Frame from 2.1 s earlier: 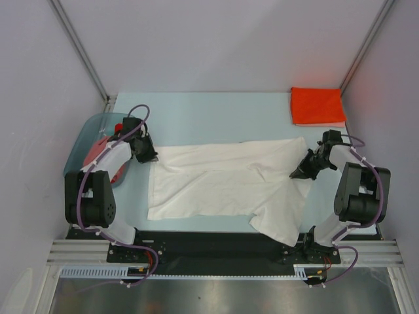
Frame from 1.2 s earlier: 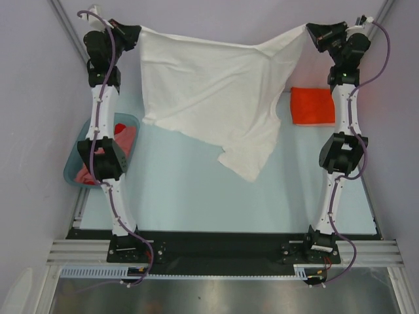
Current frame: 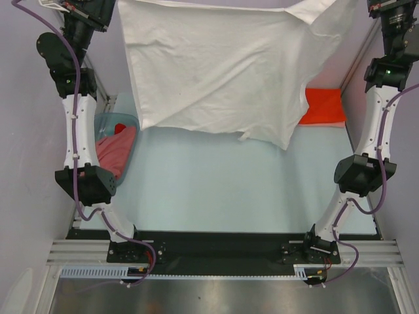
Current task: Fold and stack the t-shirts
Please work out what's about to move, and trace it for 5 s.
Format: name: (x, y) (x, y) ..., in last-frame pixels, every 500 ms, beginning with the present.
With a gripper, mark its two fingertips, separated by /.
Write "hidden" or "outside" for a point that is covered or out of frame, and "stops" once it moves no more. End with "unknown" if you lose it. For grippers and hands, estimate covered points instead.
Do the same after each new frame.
white t-shirt with robot print: (226, 67) (219, 60) (229, 67) (231, 106) (220, 155) (218, 161) (216, 163) stops
robot's left gripper: outside outside outside (154, 108)/(154, 108) (145, 175)/(145, 175) (134, 201)/(134, 201) (129, 220)/(137, 202) (125, 195)/(139, 179) (160, 157)/(177, 152) (178, 143)/(193, 142) (172, 131)/(187, 128)
robot's right gripper: outside outside outside (290, 109)/(290, 109) (285, 218)/(285, 218) (285, 227)/(285, 227) (283, 209)/(292, 216) (284, 150)/(299, 158) (276, 120)/(289, 127) (277, 123)/(289, 128) (283, 133)/(283, 133)

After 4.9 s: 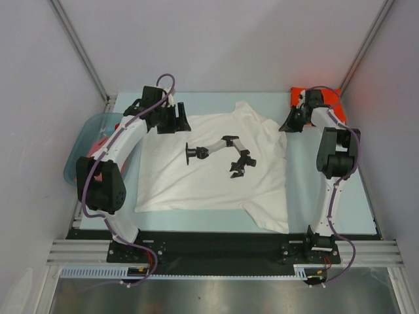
robot's left gripper: (175, 131)/(190, 129) (168, 131)/(182, 128) (170, 126)/(182, 123) (170, 136)/(182, 133) (169, 135)/(181, 133) (169, 135)/(180, 132) (170, 136)/(180, 134) (166, 135)/(179, 131) (163, 133)/(175, 129) (154, 120)/(164, 118) (146, 112)/(156, 110)
robot's right gripper: (281, 130)/(281, 130) (272, 156)/(276, 157) (275, 107)/(282, 110) (244, 112)/(248, 116) (238, 136)/(241, 138) (259, 120)/(268, 124) (257, 123)/(264, 126) (258, 122)/(264, 124) (257, 122)/(260, 122) (261, 122)/(261, 122) (266, 122)/(266, 122)

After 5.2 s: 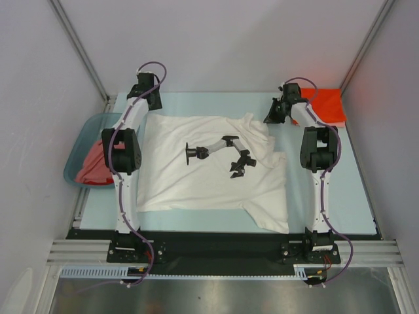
white t-shirt with robot print: (215, 166) (215, 166) (215, 166) (215, 166) (215, 166) (218, 160) (221, 153) (221, 154) (222, 147) (232, 116) (237, 91)
robot's left gripper: (146, 109)/(156, 107) (144, 116)/(154, 114) (145, 118)/(151, 116) (147, 117)/(153, 115) (150, 116)/(150, 116) (150, 105)/(150, 105) (149, 102)/(149, 102) (149, 102)/(149, 102) (149, 92)/(149, 92) (158, 60)/(158, 60) (118, 28)/(118, 28)
robot's right gripper: (265, 122)/(265, 122) (267, 123)/(267, 123) (266, 123)/(266, 123) (267, 124)/(267, 124) (273, 119)/(273, 119) (283, 90)/(283, 90) (280, 76)/(280, 76) (279, 81)/(279, 81) (286, 70)/(286, 70) (306, 25)/(306, 25) outside

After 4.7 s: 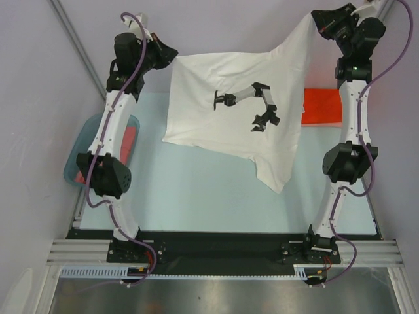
white t-shirt with robot print: (241, 103) (234, 80) (283, 139) (286, 151) (285, 152) (281, 154) (260, 138) (235, 148) (227, 157) stops
robot's left gripper: (175, 51)/(175, 51) (82, 19)/(82, 19) (174, 51)/(180, 51) (234, 134)/(246, 139) (246, 161)/(258, 166) (250, 170)/(250, 170) (188, 114)/(188, 114) (164, 183)/(178, 182) (181, 126)/(191, 126) (182, 124)/(192, 125) (180, 128)/(190, 129)
robot's right gripper: (315, 12)/(315, 12) outside (317, 30)/(317, 30) (335, 58)/(335, 58) (340, 62)/(340, 62) (329, 70)/(329, 70) (310, 70)/(310, 70) (293, 138)/(293, 138) (293, 169)/(293, 169) (292, 164)/(292, 164) (291, 160)/(291, 160)

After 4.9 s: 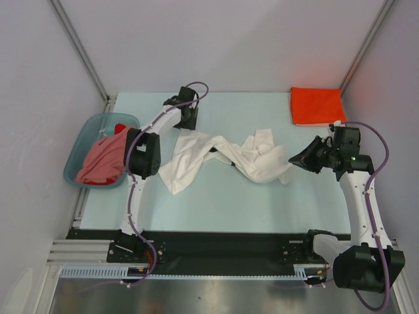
white t-shirt with robot print: (227, 158) (227, 158) (227, 158) (227, 157) (236, 129) (252, 83) (254, 67) (242, 65) (238, 53) (244, 69) (243, 132)
robot's left gripper: (180, 128)/(191, 129) (180, 127)/(189, 128) (181, 129)/(189, 130) (186, 130)/(186, 130) (186, 100)/(186, 100) (163, 27)/(163, 27) outside outside outside (76, 2)/(76, 2) (64, 53)/(64, 53)
robot's right gripper: (291, 160)/(291, 160) (291, 160)/(291, 160) (290, 160)/(290, 160) (293, 158)/(293, 158) (323, 99)/(323, 99) (382, 15)/(382, 15) outside outside outside outside outside

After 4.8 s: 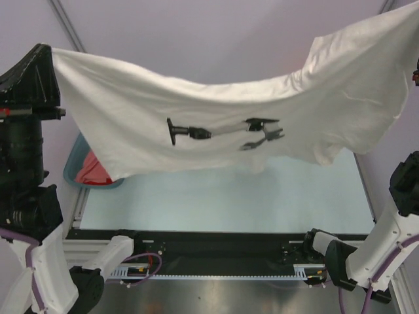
white t-shirt with robot print: (244, 114) (241, 159) (237, 176) (237, 176) (237, 177) (236, 174) (236, 172) (236, 170) (236, 176) (236, 185) (236, 185)
robot's left gripper: (47, 39)/(47, 39) (120, 71)/(120, 71) (166, 119)/(166, 119) (168, 115)/(168, 115) (166, 127)/(166, 127) (149, 121)/(149, 121) (155, 118)/(155, 118) (157, 119)/(157, 119) (155, 129)/(155, 129) (159, 152)/(159, 152) (159, 156)/(159, 156)
robot's right gripper: outside (356, 25)/(356, 25) (293, 84)/(293, 84) (287, 88)/(287, 88) (292, 100)/(292, 100) (287, 94)/(287, 94) (299, 88)/(299, 88) (299, 83)/(299, 83) (304, 107)/(304, 107) (310, 141)/(310, 141) (312, 153)/(312, 153)

